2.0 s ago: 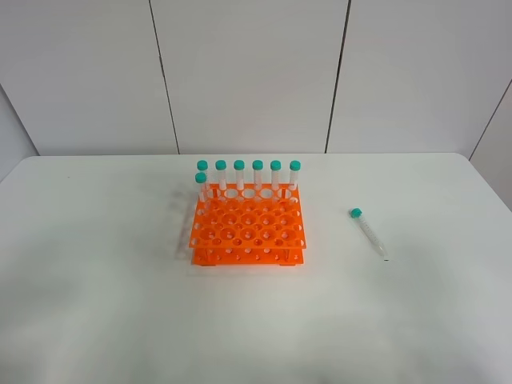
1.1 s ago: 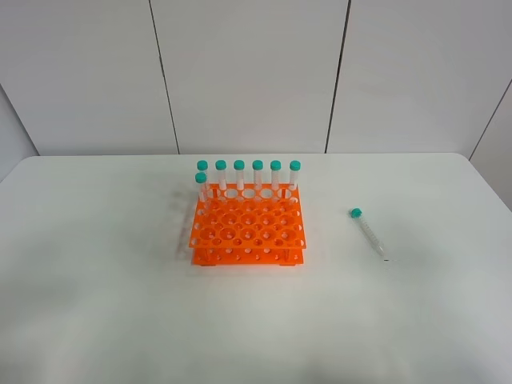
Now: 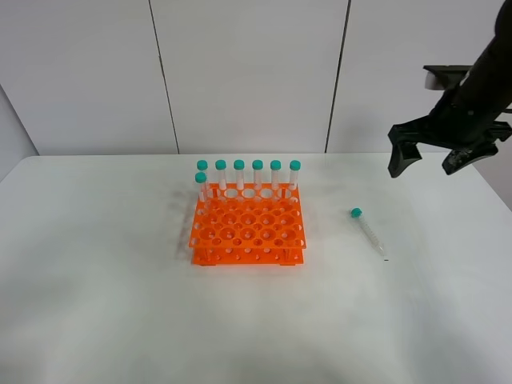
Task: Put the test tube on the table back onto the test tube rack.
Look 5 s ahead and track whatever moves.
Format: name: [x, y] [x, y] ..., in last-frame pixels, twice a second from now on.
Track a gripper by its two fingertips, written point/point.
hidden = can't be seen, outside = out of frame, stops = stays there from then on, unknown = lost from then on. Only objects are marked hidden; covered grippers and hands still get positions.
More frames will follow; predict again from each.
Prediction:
clear test tube with teal cap: [369, 232] [369, 232] [369, 232] [369, 232] [369, 232] [370, 231] [377, 212] [422, 173] [415, 190] [345, 191] [285, 203]
right gripper: [393, 177]/[447, 174] [384, 195]/[434, 184] [361, 207]/[406, 198] [354, 226]/[396, 218] [350, 238]/[391, 230] [363, 243]/[383, 239] [376, 227]/[387, 224] [420, 192]/[430, 189] [417, 218]/[411, 204] [344, 217]/[339, 205] [285, 228]/[280, 217]

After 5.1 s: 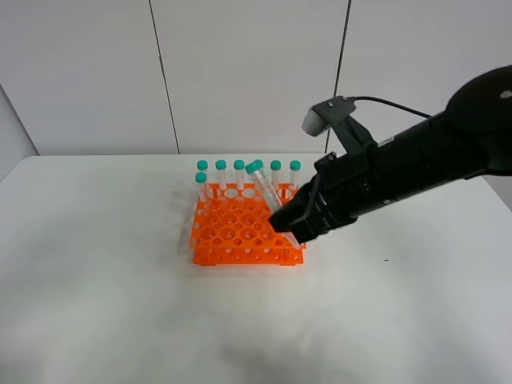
clear test tube with teal cap: [275, 205] [264, 206] [262, 206] [259, 204] [256, 202] stops
left gripper: outside [58, 171]/[44, 179] [147, 117]/[130, 140] [184, 129]/[164, 149] [220, 141]/[198, 158] [257, 153]/[232, 168] [252, 157]/[237, 165] [251, 158]/[238, 165] [249, 159]/[242, 163] stops
right gripper: [276, 230]/[270, 218] [266, 232]/[260, 221] [265, 233]/[258, 222] [262, 231]/[255, 219] [258, 229]/[252, 217] [255, 226]/[249, 214] [255, 226]/[249, 214] [254, 226]/[247, 214] [254, 226]/[247, 214] [247, 228]/[252, 209] [239, 227]/[264, 194]

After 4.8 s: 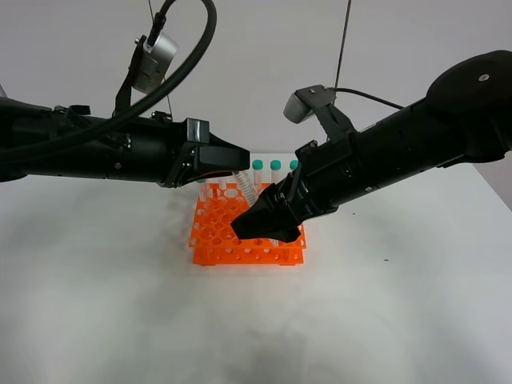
right gripper: [235, 233]/[260, 200] [250, 213]/[274, 181] [317, 189]/[350, 164] [391, 175]/[448, 164] [421, 181]/[488, 176] [451, 243]/[510, 241] [494, 308]/[510, 307] outside outside outside outside

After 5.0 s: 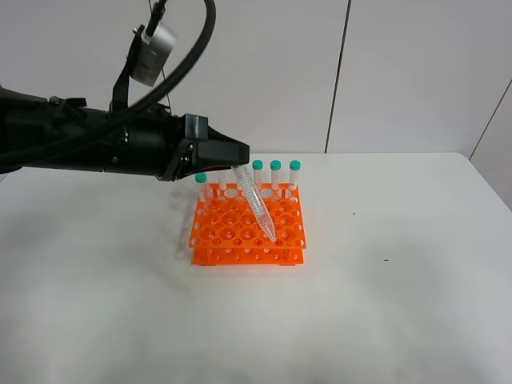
clear test tube with teal cap: [251, 196] [239, 117] [176, 110] [199, 105] [228, 141] [222, 160] [222, 170] [219, 167] [220, 174] [220, 180] [220, 185]
left gripper: [249, 154]/[242, 158] [237, 73]/[231, 77] [178, 82]/[185, 70] [215, 100]/[207, 83] [245, 146]/[238, 120] [237, 156]/[228, 137] [240, 162]/[230, 146] [235, 159]/[225, 143] [236, 165]/[225, 150] [236, 172]/[226, 157] [238, 178]/[228, 163]

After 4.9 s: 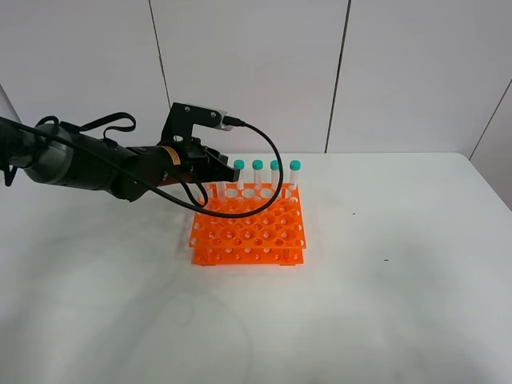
clear test tube with teal cap: [220, 183] [222, 192] [222, 192] [221, 191] [220, 192] [222, 193] stops
left gripper: [238, 175]/[227, 161] [240, 185]/[229, 171] [241, 186]/[230, 171] [238, 184]/[228, 171] [237, 184]/[227, 171] [238, 188]/[228, 173] [239, 192]/[229, 176] [240, 188]/[233, 175] [233, 148]/[227, 135] [210, 111]/[197, 92] [186, 139]/[182, 117]

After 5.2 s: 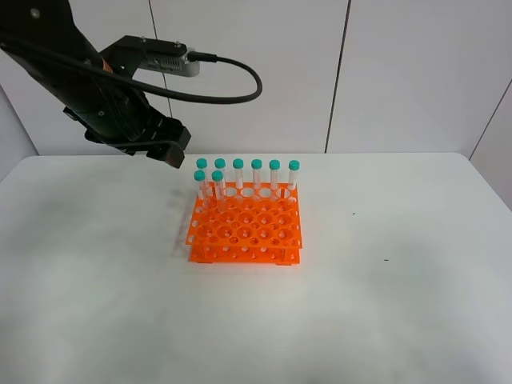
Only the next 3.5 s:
left gripper: [178, 166]/[186, 144] [92, 185]/[57, 176] [34, 233]/[0, 221] [2, 296]/[0, 268] outside outside outside outside

